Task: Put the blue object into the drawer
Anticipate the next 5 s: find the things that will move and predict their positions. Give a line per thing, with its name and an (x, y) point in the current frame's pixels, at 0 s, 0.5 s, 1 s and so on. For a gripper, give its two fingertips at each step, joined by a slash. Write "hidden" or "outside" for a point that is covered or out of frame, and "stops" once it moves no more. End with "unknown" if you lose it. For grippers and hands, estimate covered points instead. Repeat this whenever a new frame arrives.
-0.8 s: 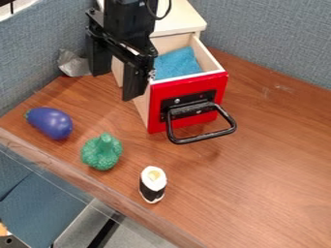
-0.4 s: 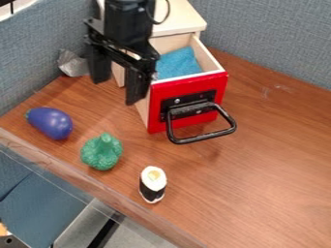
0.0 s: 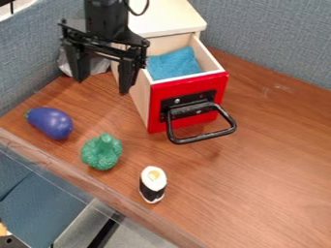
blue toy eggplant: (50, 123) (50, 123) (50, 123) (50, 123) (45, 124) (38, 126) (31, 127) (31, 121) (67, 82) (115, 38) (142, 34)
black robot gripper: (81, 81)/(123, 94) (74, 87)/(115, 92) (68, 93)/(106, 90) (61, 99)/(98, 89) (47, 111)/(84, 98) (31, 125)/(70, 109) (15, 139)/(55, 121) (16, 133)/(52, 117) (49, 91)/(87, 82) (97, 44)/(135, 41) (125, 37)/(160, 38)

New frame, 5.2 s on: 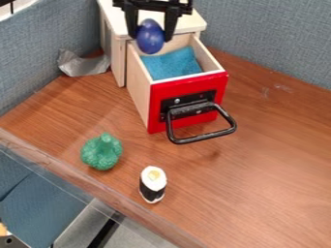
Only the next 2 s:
blue toy eggplant: (150, 36) (174, 47) (173, 63) (168, 75) (168, 75)
black robot gripper: (133, 38)/(167, 41) (157, 44)/(192, 50) (157, 43)/(196, 52) (148, 45)/(189, 56) (142, 53)/(184, 65)

